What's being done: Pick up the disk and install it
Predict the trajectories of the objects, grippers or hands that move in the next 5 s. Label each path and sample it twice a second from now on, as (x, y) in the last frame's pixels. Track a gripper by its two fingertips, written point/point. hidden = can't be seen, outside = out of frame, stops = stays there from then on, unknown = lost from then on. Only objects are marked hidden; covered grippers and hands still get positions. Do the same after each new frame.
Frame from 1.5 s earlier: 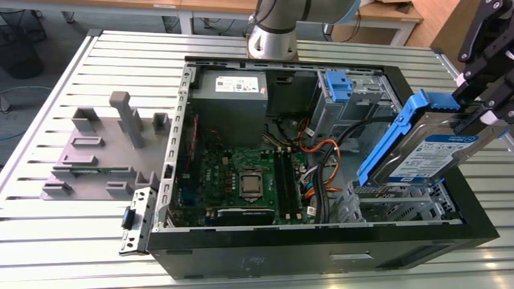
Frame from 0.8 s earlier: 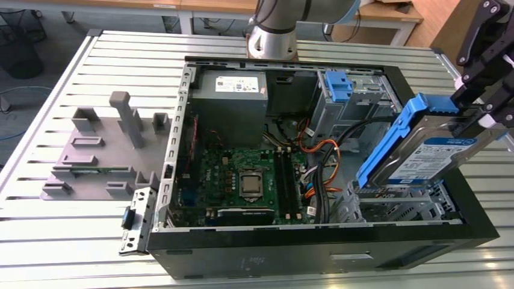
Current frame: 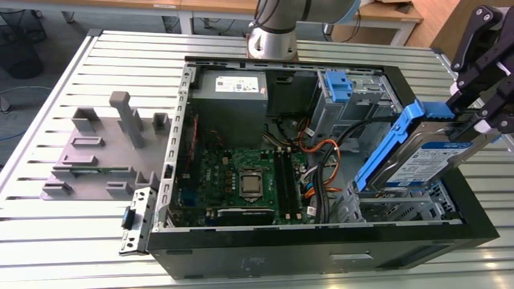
hard drive in blue caddy: (425, 151) (424, 152) (423, 153) (422, 153) (422, 153) (422, 153) (422, 153) (421, 155) (420, 156) stops
black robot gripper: (442, 124)/(451, 140) (440, 125)/(449, 141) (439, 125)/(448, 142) (438, 126)/(447, 143) (438, 126)/(447, 143) (438, 126)/(447, 143) (438, 126)/(447, 143) (436, 128)/(445, 145) (435, 130)/(443, 147) (433, 132)/(442, 149) (432, 134)/(440, 151)

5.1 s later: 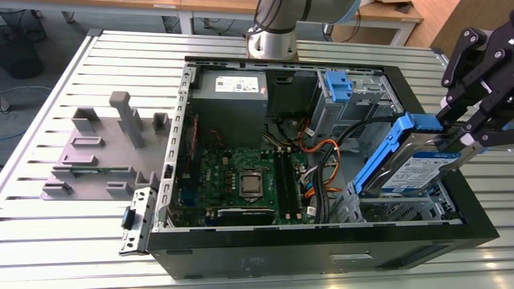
hard drive in blue caddy: (418, 159) (415, 162) (412, 166) (408, 170) (406, 173) (403, 177) (400, 180) (397, 183) (396, 183) (392, 189) (382, 201)
black robot gripper: (431, 134)/(440, 151) (427, 139)/(435, 155) (422, 143)/(430, 160) (418, 148)/(426, 165) (414, 152)/(422, 169) (410, 156)/(417, 173) (406, 161)/(413, 176) (402, 164)/(409, 180) stops

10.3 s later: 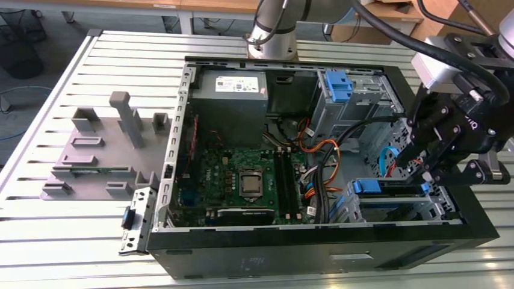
black robot gripper: (398, 163)/(409, 182) (397, 159)/(408, 179) (396, 157)/(406, 177) (394, 157)/(405, 177) (395, 157)/(405, 177) (395, 158)/(405, 178) (395, 159)/(404, 179) (394, 159)/(403, 180) (395, 160)/(402, 179) (396, 166)/(399, 174) (396, 169)/(398, 173)

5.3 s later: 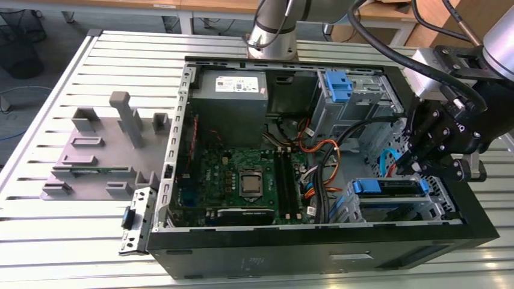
black robot gripper: (396, 169)/(398, 173) (395, 170)/(397, 174) (395, 171)/(396, 175) (394, 173)/(395, 177) (393, 174)/(394, 178) (392, 175)/(393, 179) stops

